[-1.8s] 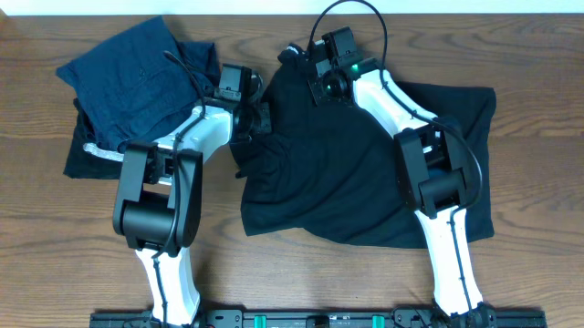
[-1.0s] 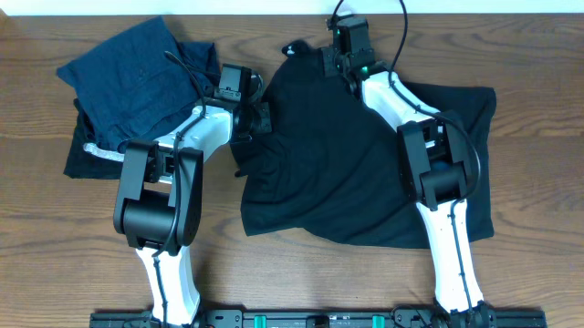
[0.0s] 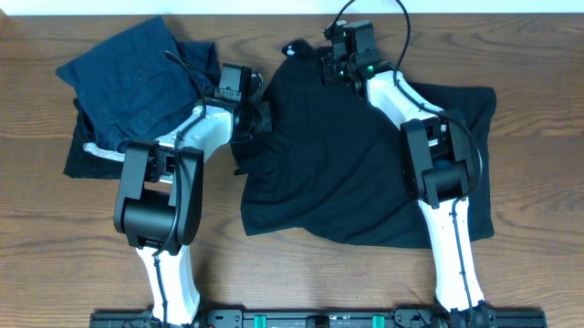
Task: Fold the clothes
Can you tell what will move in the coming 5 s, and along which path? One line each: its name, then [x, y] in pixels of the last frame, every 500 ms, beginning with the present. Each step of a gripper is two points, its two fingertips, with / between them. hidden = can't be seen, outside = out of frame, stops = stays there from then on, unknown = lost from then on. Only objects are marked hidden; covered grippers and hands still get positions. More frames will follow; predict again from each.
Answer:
black t-shirt: [363, 156] [363, 154] [363, 154] [363, 154] [363, 154] [363, 154] [363, 154] [363, 153] [363, 148] [364, 143] [364, 142]
robot's left gripper: [269, 120]/[270, 120] [269, 120]/[270, 120] [269, 116]/[269, 116] [241, 91]/[243, 91] [261, 127]/[262, 127] [273, 119]/[273, 119] [273, 142]/[274, 142] [271, 123]/[272, 124] [267, 103]/[268, 103] [267, 100]/[268, 100] [267, 73]/[268, 73]
robot's right gripper: [324, 64]/[324, 64] [350, 48]/[350, 48] [360, 46]/[370, 45] [441, 66]/[443, 66] [464, 153]/[464, 153] [471, 180]/[471, 180] [470, 179]/[470, 179] [472, 179]/[472, 179] [483, 180]/[483, 180] [500, 178]/[500, 178] [514, 149]/[518, 153]

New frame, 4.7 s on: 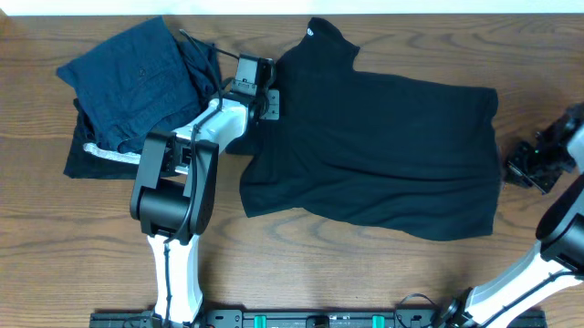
black t-shirt: [364, 142] [364, 142] [364, 141] [364, 141] [366, 140] [366, 139] [366, 139] [366, 139] [368, 135] [376, 112] [376, 112]
robot's left gripper: [268, 98]/[268, 98] [265, 59]/[265, 59] [282, 63]/[283, 64] [289, 66]/[290, 66] [281, 45]/[281, 45] [234, 50]/[254, 51] [245, 140]/[254, 141] [255, 164]/[263, 164] [263, 154]/[272, 154] [269, 117]/[277, 117] [248, 132]/[272, 133]
robot's right gripper: [507, 178]/[507, 178] [516, 124]/[516, 124] [493, 105]/[493, 105] [501, 109]/[501, 109] [503, 100]/[521, 107] [518, 96]/[533, 106] [447, 168]/[447, 168] [460, 201]/[460, 201] [477, 188]/[477, 188] [492, 138]/[495, 140] [478, 129]/[496, 141]

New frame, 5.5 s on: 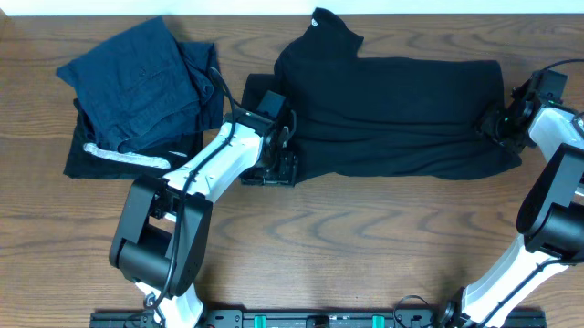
robot's left gripper: [265, 180]/[293, 183] [272, 171]/[300, 171] [276, 177]/[303, 174] [291, 178]/[292, 177] [297, 155]/[298, 155] [309, 121]/[310, 121] [315, 93]/[318, 92] [297, 95]/[323, 100] [290, 133]/[308, 143] [286, 125]/[305, 135] [280, 124]/[299, 133]

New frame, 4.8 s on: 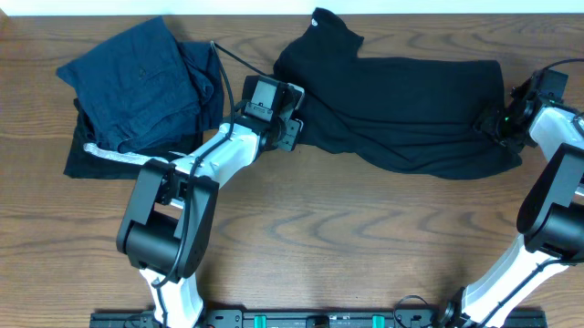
robot's left gripper: [280, 121]/[299, 130] [272, 113]/[291, 122] [287, 116]/[307, 125] [291, 125]/[310, 134] [291, 120]/[310, 129] [281, 112]/[301, 121] [285, 110]/[310, 121] [287, 111]/[311, 122] [289, 113]/[312, 123] [290, 109]/[313, 119] [299, 115]/[304, 117]

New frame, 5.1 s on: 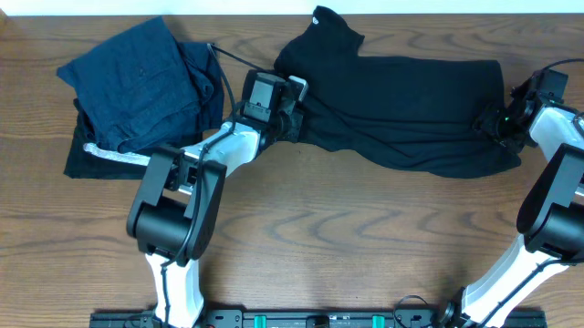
robot's left gripper: [300, 113]/[303, 115] [301, 99]/[304, 100] [304, 100]/[306, 101] [303, 101]/[306, 102] [303, 102]/[306, 104] [302, 108]/[305, 109] stops
robot's right gripper: [473, 125]/[494, 140] [472, 148]/[499, 164] [497, 173]/[522, 197] [494, 176]/[507, 190] [499, 182]/[499, 182] [489, 124]/[489, 124] [475, 100]/[475, 100] [458, 94]/[473, 103] [485, 108]/[491, 113] [469, 120]/[477, 125] [462, 120]/[470, 125]

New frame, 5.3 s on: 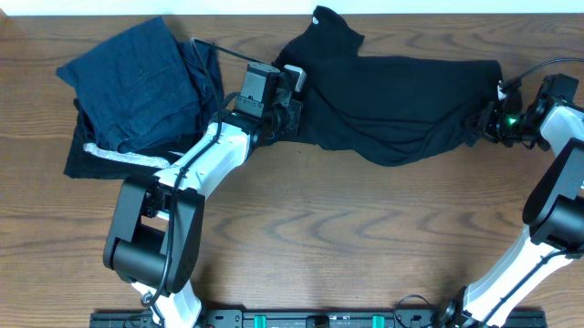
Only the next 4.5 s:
black t-shirt: [375, 97] [375, 97] [375, 97] [376, 99] [377, 101] [376, 108] [373, 118] [371, 127] [370, 134] [370, 136]
robot's left gripper: [301, 108]/[304, 109] [301, 108]/[305, 109] [301, 108]/[304, 109] [301, 108]/[305, 109] [299, 113]/[301, 114] [285, 139]/[286, 139] [273, 174]/[274, 174] [262, 211]/[263, 210] [257, 225]/[258, 225] [243, 215]/[264, 213]
robot's right gripper: [465, 122]/[466, 123] [464, 122]/[471, 128] [460, 118]/[467, 123] [461, 121]/[461, 121] [493, 146]/[493, 146] [499, 175]/[499, 175] [509, 185]/[509, 185] [487, 193]/[487, 193] [478, 232]/[482, 234] [473, 205]/[498, 214]

